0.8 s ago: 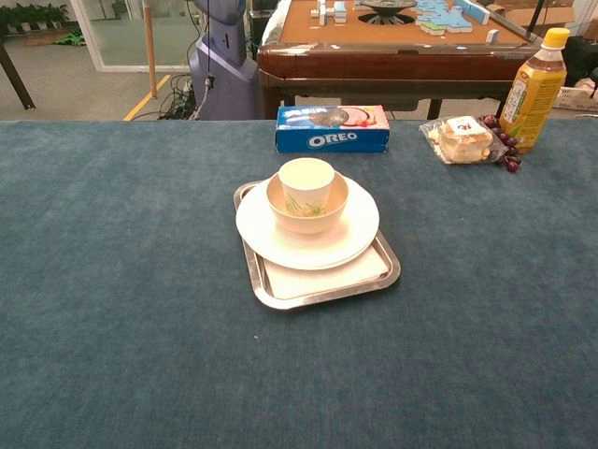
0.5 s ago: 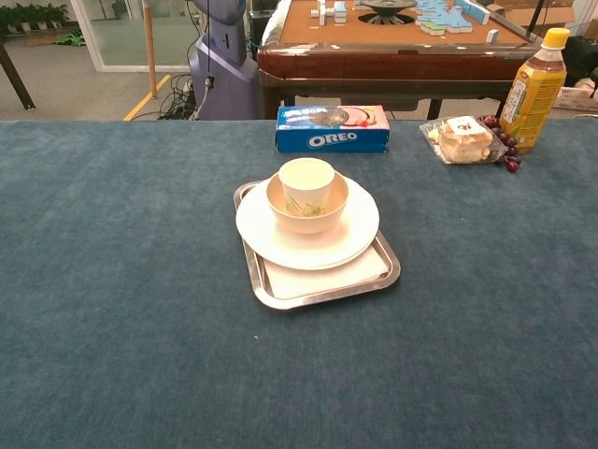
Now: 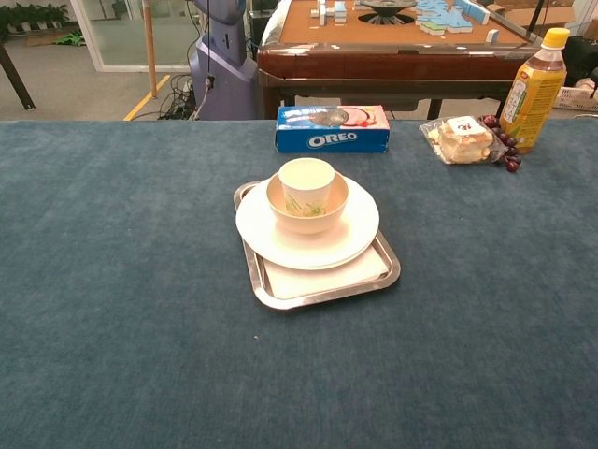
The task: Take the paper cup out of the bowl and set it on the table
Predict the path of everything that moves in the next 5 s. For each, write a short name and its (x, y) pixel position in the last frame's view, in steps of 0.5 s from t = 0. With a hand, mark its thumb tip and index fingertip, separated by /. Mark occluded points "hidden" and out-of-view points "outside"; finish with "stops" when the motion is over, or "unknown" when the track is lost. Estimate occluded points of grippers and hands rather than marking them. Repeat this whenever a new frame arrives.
five-fingered robot hand: outside outside (517, 109)/(502, 67) (445, 123)/(434, 86) (396, 144)/(388, 114) (360, 166)/(351, 142) (346, 178)/(337, 156) (331, 188)/(321, 167) (325, 188)/(319, 173) (324, 189)/(323, 177) (322, 188)/(327, 179)

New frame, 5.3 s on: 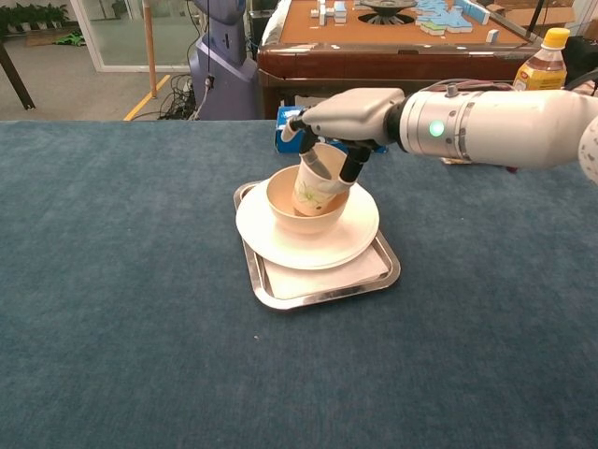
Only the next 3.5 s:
white paper cup with green print: (319, 180) (311, 155) (349, 118) (406, 146) (433, 190) (441, 214) (444, 218) (444, 218)
five-fingered robot hand: (320, 187)/(329, 180) (312, 164)/(322, 156) (349, 121)/(361, 112) (405, 150)/(417, 141) (430, 192)/(440, 183) (442, 211)/(441, 198) (488, 193)/(456, 158) (575, 133)/(546, 88)

